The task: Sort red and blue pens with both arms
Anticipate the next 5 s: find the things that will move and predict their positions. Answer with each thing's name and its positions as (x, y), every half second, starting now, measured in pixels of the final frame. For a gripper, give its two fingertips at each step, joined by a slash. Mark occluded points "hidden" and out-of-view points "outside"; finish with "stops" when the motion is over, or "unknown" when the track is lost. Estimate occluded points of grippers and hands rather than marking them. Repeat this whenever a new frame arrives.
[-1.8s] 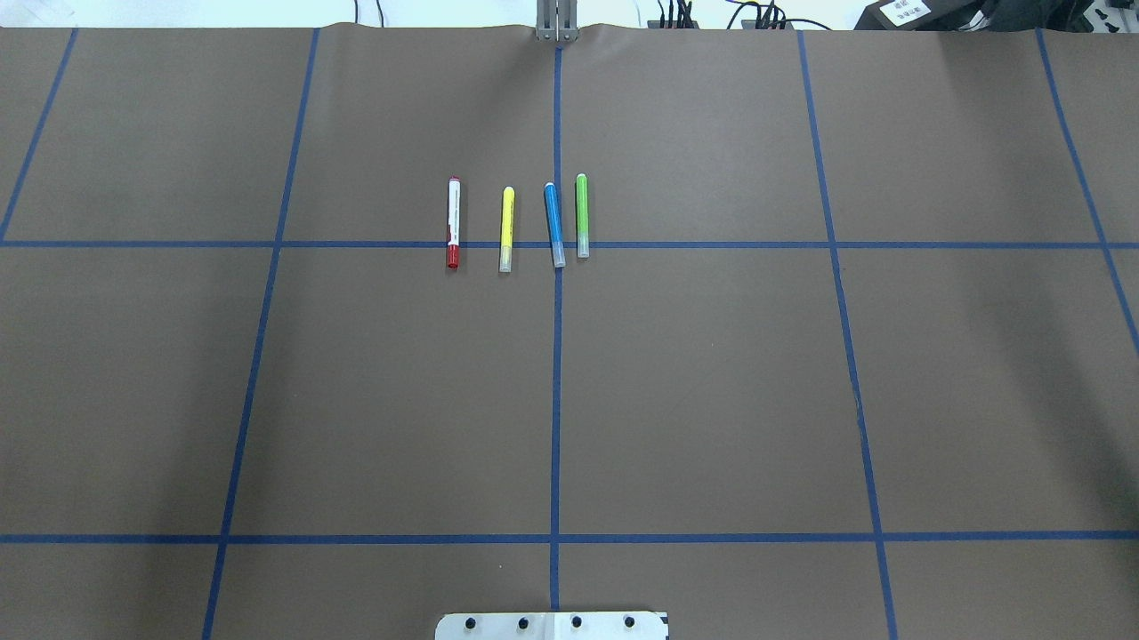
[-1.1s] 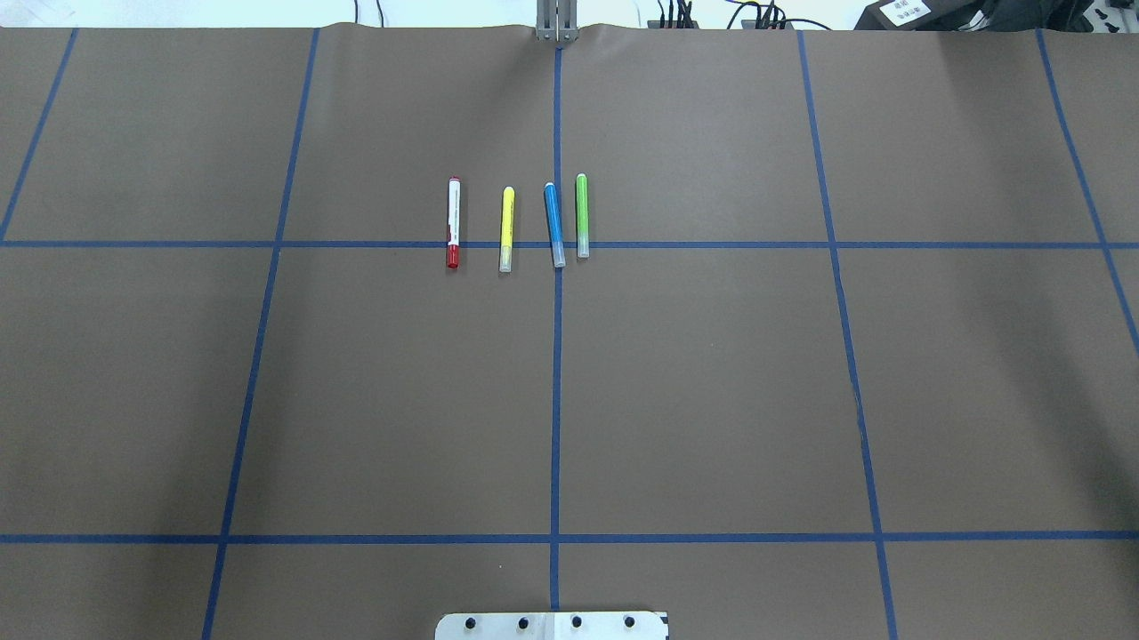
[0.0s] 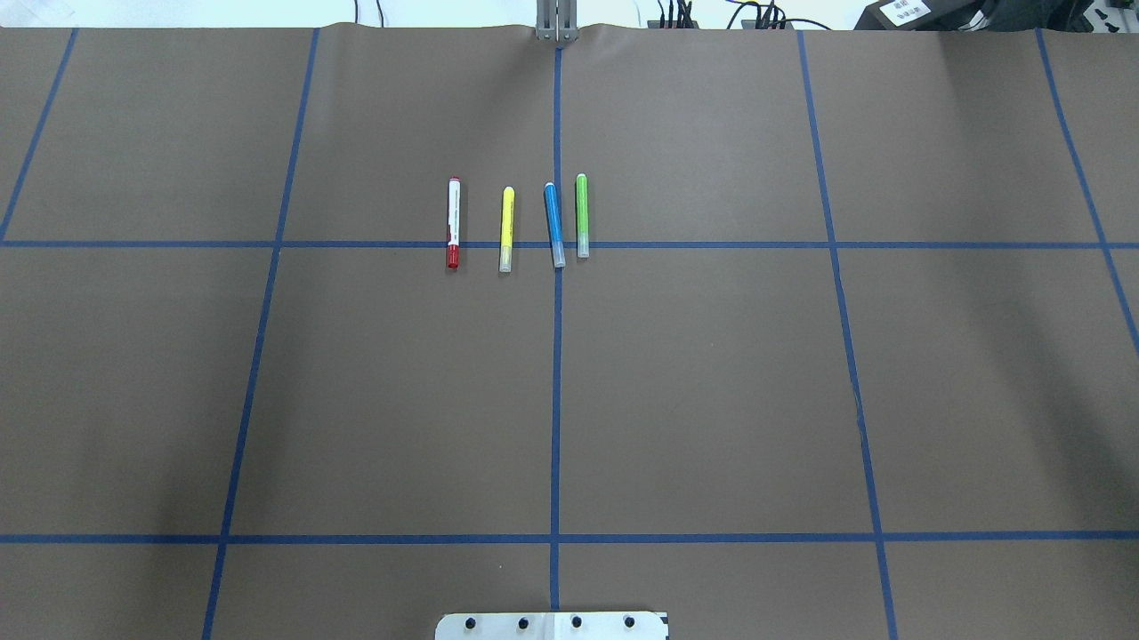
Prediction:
left gripper: outside outside (83, 190)/(11, 186) (266, 207)/(190, 205) (360, 219)/(288, 217) (449, 230)/(382, 229) (493, 241)/(438, 239) (487, 245)/(442, 244) (481, 245)/(445, 245) (475, 246)/(446, 246) (470, 247)/(447, 247)
right gripper: outside (1103, 212)/(1137, 196) (1019, 196)/(1094, 178) (953, 196)/(1028, 185) (939, 199)/(1013, 189) (928, 203)/(1001, 193) stops

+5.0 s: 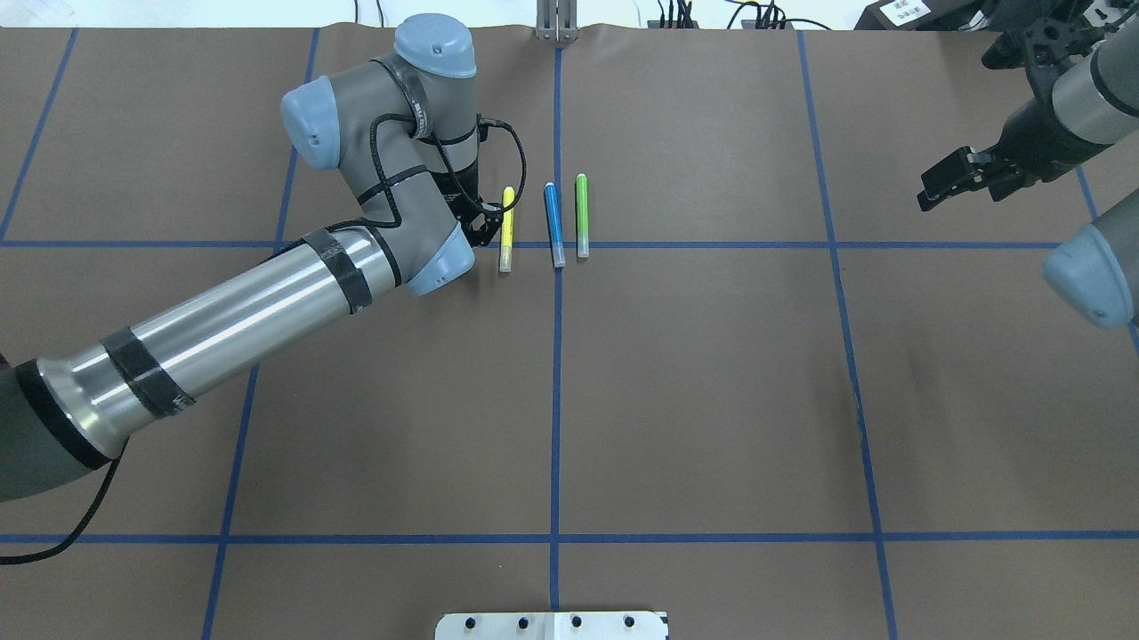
left gripper: (470, 247)/(447, 247) (467, 248)/(447, 248) (464, 249)/(447, 249) (463, 247)/(447, 247) (437, 253)/(421, 252) (375, 270)/(358, 267) (313, 288)/(295, 283) outside outside outside outside

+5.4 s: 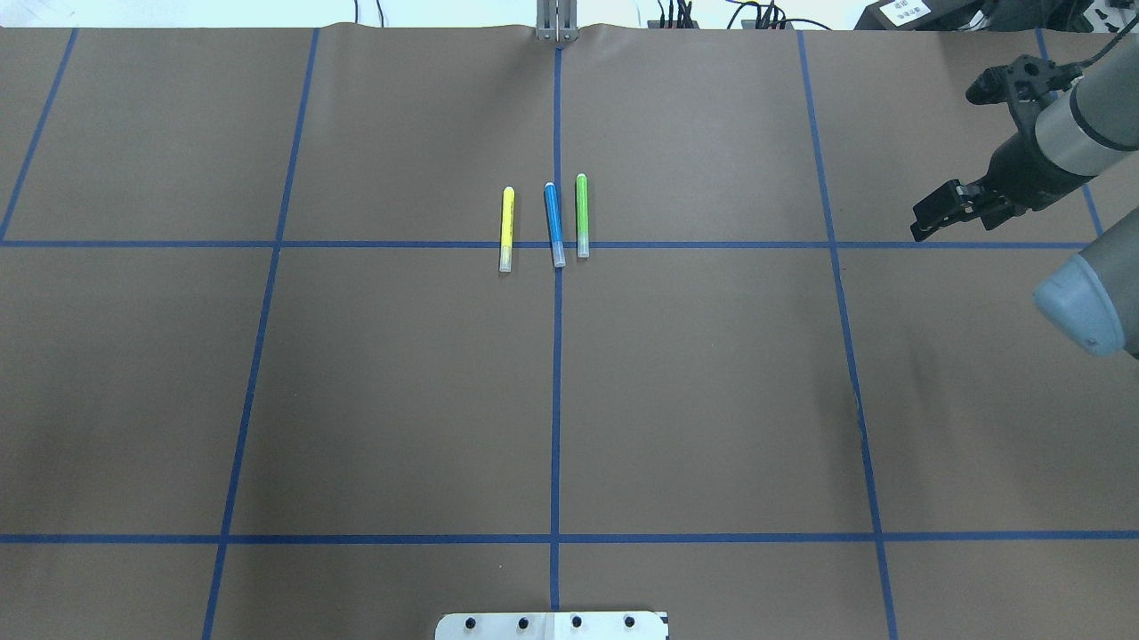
right gripper: (917, 236)/(990, 226) (910, 243)/(983, 231) (910, 246)/(982, 234) (909, 250)/(981, 238) stops

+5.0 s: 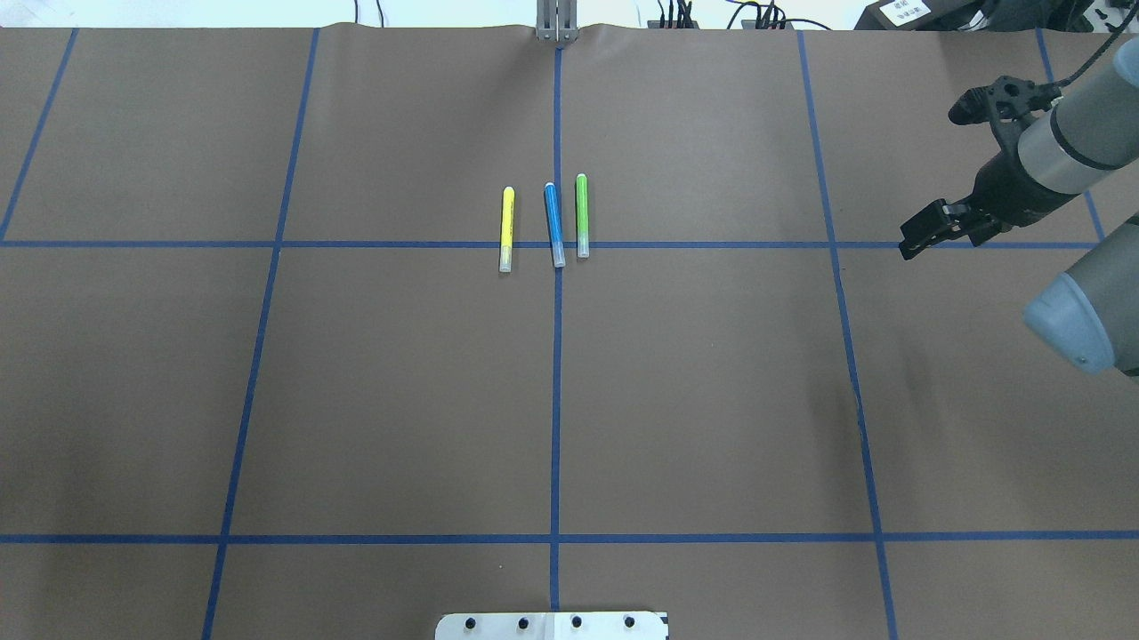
right gripper: (904, 254)/(977, 242) (904, 254)/(977, 242) (850, 243)/(924, 234) (790, 230)/(864, 225) (721, 217)/(796, 216) (596, 206)/(674, 208) (531, 209)/(598, 210) (536, 222)/(583, 222) (539, 237)/(579, 237) (542, 253)/(575, 252) (543, 263)/(572, 262)

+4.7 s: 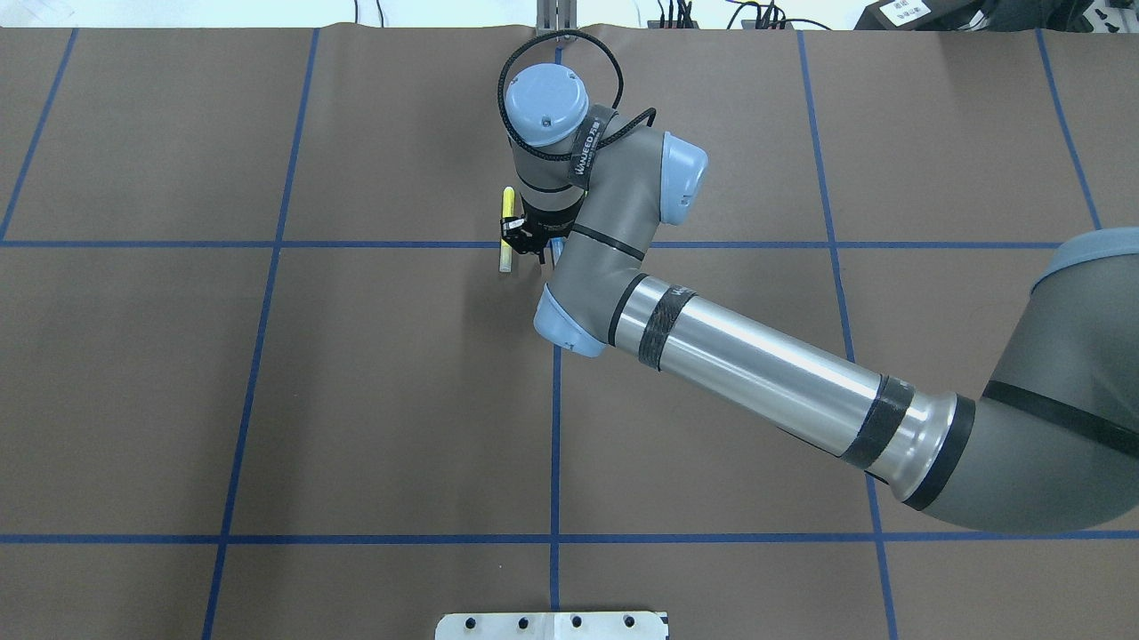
blue pen: (555, 224) (555, 224) (555, 224) (554, 224) (552, 221) (566, 200) (656, 190) (788, 203) (965, 264) hidden hidden
right gripper: (543, 260)/(573, 258) (543, 265)/(571, 264) (545, 268)/(569, 267) (547, 268)/(566, 267) (547, 265)/(561, 264) (561, 244)/(576, 242) (663, 239)/(679, 235) (816, 259)/(831, 251) (1017, 317)/(1027, 305) outside outside

